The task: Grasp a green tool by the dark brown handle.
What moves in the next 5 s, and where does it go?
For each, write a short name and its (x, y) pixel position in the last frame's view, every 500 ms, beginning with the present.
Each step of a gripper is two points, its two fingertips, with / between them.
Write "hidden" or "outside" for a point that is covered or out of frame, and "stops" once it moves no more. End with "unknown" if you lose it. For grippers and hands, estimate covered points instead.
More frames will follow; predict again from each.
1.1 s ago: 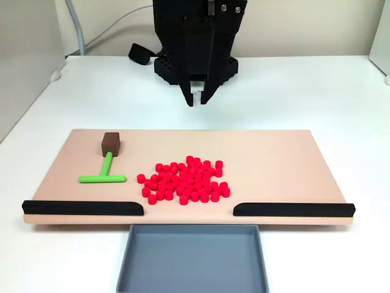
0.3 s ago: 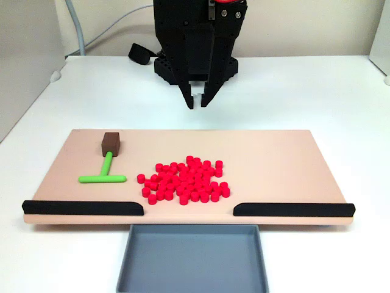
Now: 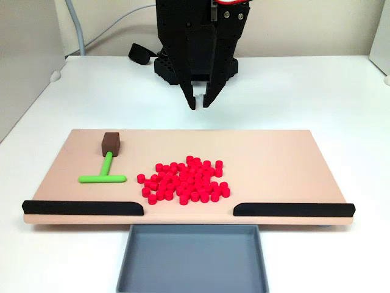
gripper: (197, 107)/(198, 107) (198, 108)/(199, 108) (199, 108)/(200, 108) (171, 110)/(171, 110) (118, 115)/(118, 115) (108, 121)/(109, 121) (99, 130)/(131, 129) (95, 140)/(128, 140) (102, 146)/(126, 145) (101, 149)/(123, 149) (102, 149)/(120, 149)

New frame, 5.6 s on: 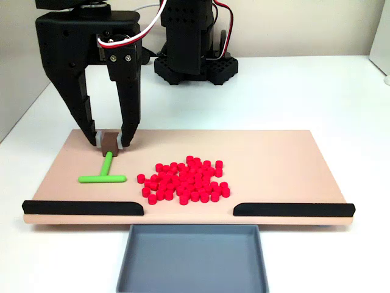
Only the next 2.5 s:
green tool with brown handle: (107, 160) (109, 160) (127, 133) (148, 98) (203, 90) (200, 97)
gripper: (103, 149)/(119, 148) (106, 149)/(119, 149) (107, 140)/(117, 140) (144, 88)/(154, 88) (195, 78)/(205, 78) (193, 84)/(203, 84)

